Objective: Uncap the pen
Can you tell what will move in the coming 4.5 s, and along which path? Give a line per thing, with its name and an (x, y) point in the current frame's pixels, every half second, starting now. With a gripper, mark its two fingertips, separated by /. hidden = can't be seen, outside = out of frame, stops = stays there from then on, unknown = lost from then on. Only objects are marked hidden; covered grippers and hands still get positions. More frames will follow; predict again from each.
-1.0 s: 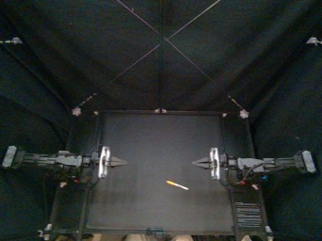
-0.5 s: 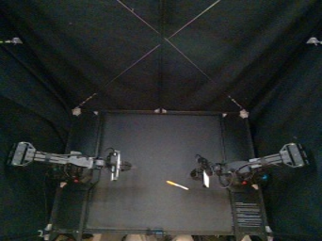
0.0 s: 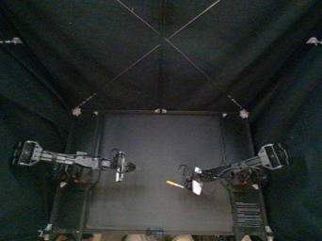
white pen body: (180, 186) (180, 186) (180, 186) (179, 187) (168, 174) (162, 166) (160, 166) stops
orange pen cap: (171, 183) (171, 183) (171, 183) (170, 186) (158, 173) (152, 165) (150, 164) (149, 164) (147, 164) (139, 163)
robot's left gripper: (137, 170)/(137, 170) (137, 169)/(137, 170) (137, 170)/(137, 171) (137, 169)/(137, 171) (140, 163)/(139, 173) (143, 161)/(143, 173) (147, 162)/(147, 173) (147, 160)/(147, 169) (146, 162)/(146, 167) (136, 160)/(136, 165)
robot's right gripper: (189, 193)/(190, 185) (187, 195)/(189, 186) (186, 197)/(188, 187) (186, 195)/(187, 190) (173, 180)/(173, 175) (166, 172)/(167, 167) (165, 172)/(165, 166) (164, 172)/(164, 167) (164, 172)/(164, 166) (166, 171)/(166, 165)

